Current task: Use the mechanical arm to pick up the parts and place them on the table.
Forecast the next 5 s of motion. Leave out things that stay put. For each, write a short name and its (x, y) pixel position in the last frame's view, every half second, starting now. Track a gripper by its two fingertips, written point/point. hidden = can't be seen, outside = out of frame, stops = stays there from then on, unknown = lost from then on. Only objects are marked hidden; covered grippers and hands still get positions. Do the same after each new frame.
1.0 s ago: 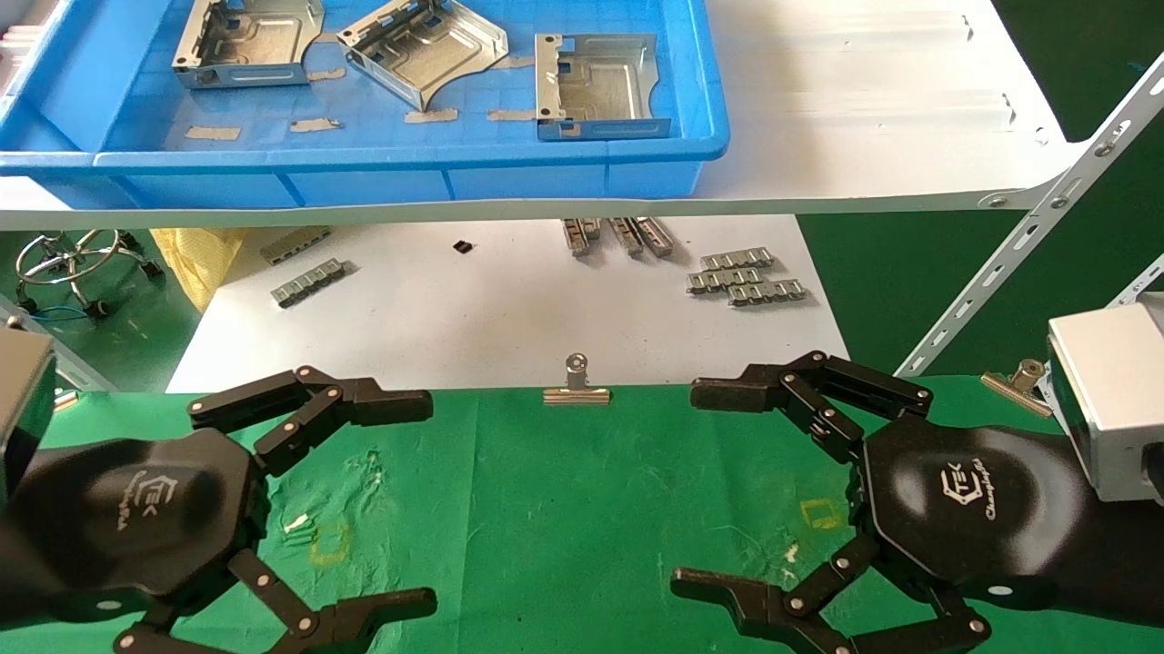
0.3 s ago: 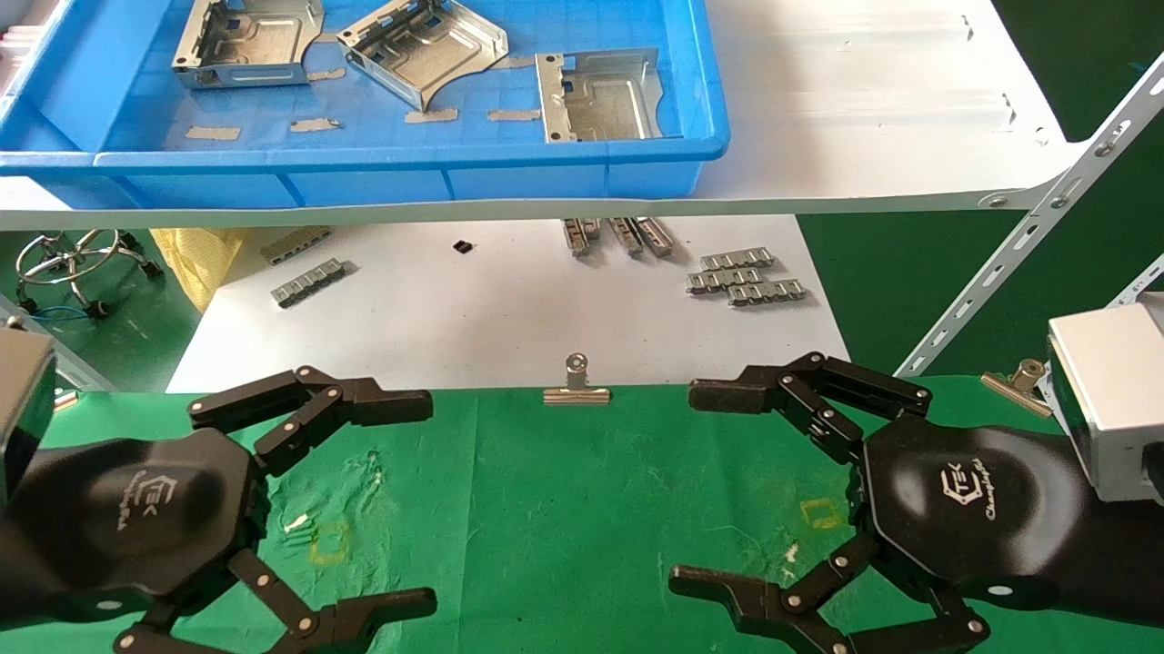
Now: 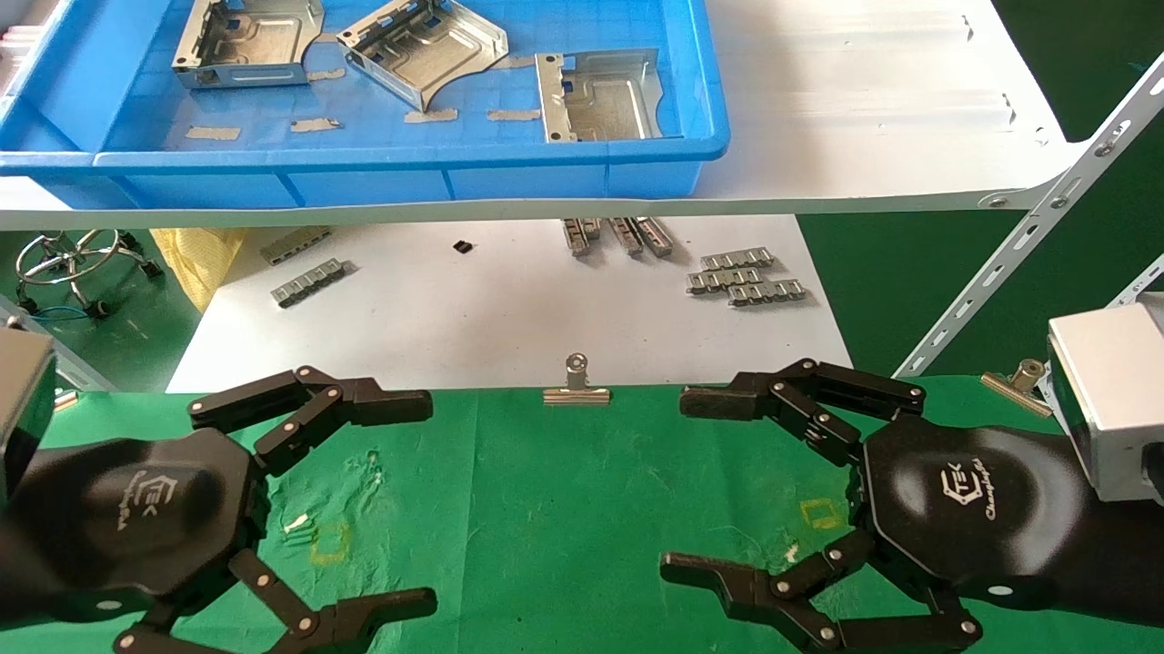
silver metal bracket: (424, 47) (424, 47) (424, 47) (424, 47) (424, 47) (424, 47) (424, 47) (428, 49) (443, 24) (441, 93) (425, 230)
left gripper: (431, 405)/(435, 601) (431, 405)/(435, 601) (431, 405)/(435, 601) (378, 122)/(423, 242) (377, 1)/(431, 56) (402, 5)/(432, 48) (426, 8)/(433, 40) (423, 10)/(421, 29) (428, 4)/(429, 15) (437, 54)/(443, 67) (444, 144)/(454, 164)
right gripper: (680, 403)/(660, 567) (658, 431)/(646, 523) (649, 461)/(646, 485) (651, 464)/(647, 481) (651, 465)/(648, 480) (651, 465)/(648, 480) (651, 465)/(648, 480) (651, 465)/(648, 480) (651, 464)/(648, 482) (658, 445)/(650, 506) (670, 415)/(654, 545)

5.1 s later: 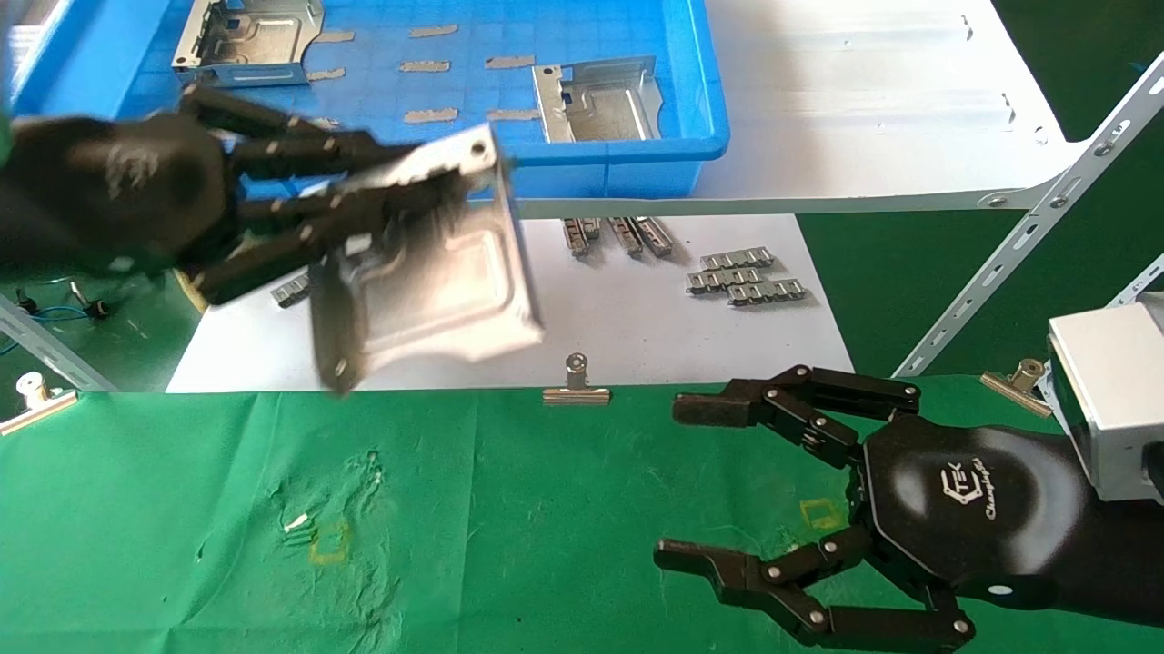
silver metal bracket: (422, 258) (388, 358) (354, 458) (327, 538) stops
left gripper: (446, 162)/(457, 184) (412, 273)/(419, 295) (379, 385)/(381, 407) (351, 464)/(352, 491) (343, 411)/(357, 466) (334, 368)/(359, 451) (340, 358)/(368, 457) (364, 349)/(390, 461) (391, 363)/(408, 503) (417, 389)/(425, 567) (433, 405)/(435, 605)
right gripper: (673, 409)/(655, 552) (679, 404)/(661, 563) (686, 398)/(666, 573) (691, 394)/(671, 581) stops

